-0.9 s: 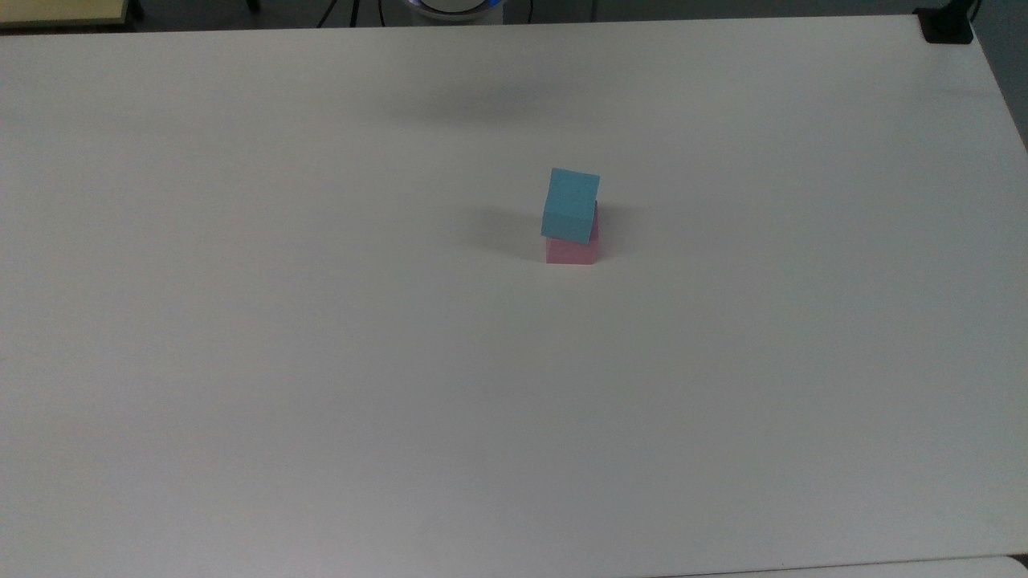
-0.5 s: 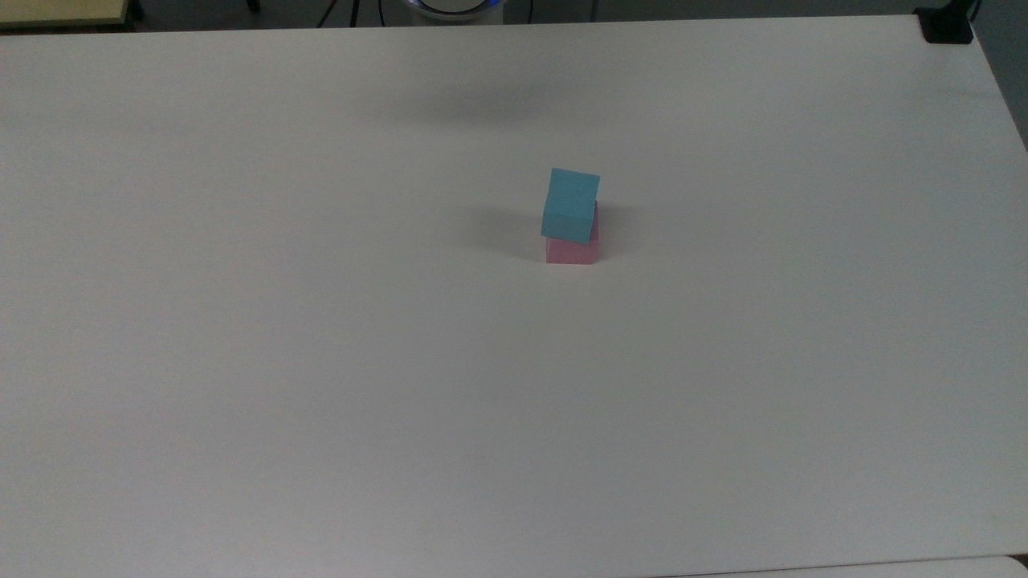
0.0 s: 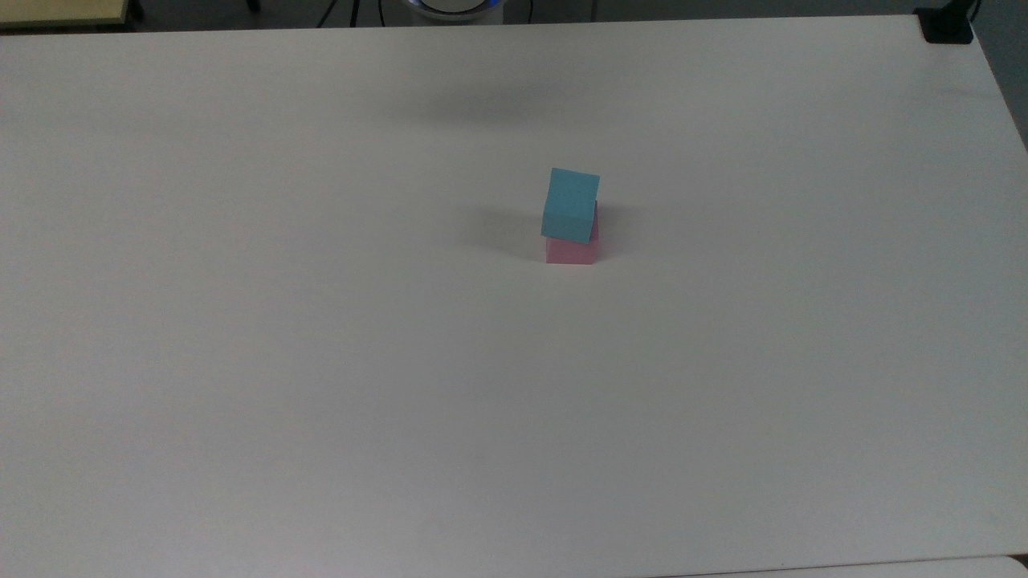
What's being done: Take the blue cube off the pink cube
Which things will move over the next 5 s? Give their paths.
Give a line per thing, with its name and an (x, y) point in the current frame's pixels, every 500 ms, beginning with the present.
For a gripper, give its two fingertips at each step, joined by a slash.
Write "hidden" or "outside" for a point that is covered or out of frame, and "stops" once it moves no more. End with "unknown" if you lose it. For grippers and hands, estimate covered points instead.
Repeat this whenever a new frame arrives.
blue cube: (570, 206) (570, 206) (570, 206) (570, 206) (570, 206) (570, 206) (570, 206) (573, 207) (552, 162) (498, 101) (430, 80)
black two-finger gripper: outside outside outside (457, 111)/(546, 101) (519, 165)/(604, 163) (529, 185)/(611, 190) (532, 199)/(611, 207) (544, 205)/(601, 210) (528, 163)/(577, 163) (474, 102)/(522, 98) (408, 84)/(453, 77)

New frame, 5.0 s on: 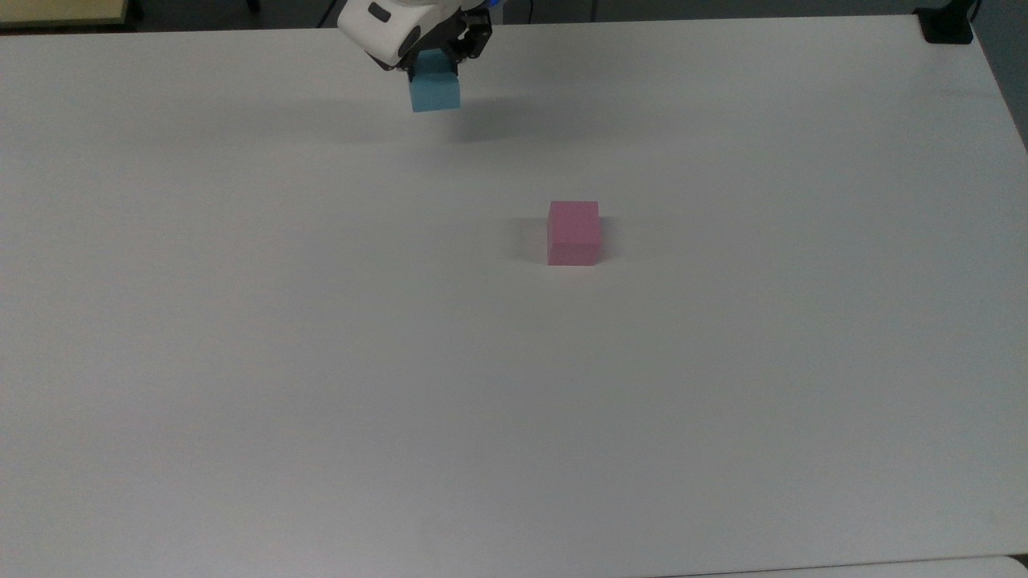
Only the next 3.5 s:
blue cube: (434, 75) (399, 122) (403, 148) stops
black two-finger gripper: (411, 80)/(456, 72) (374, 125)/(422, 122) (361, 151)/(431, 146) (342, 119)/(423, 114) outside outside outside outside

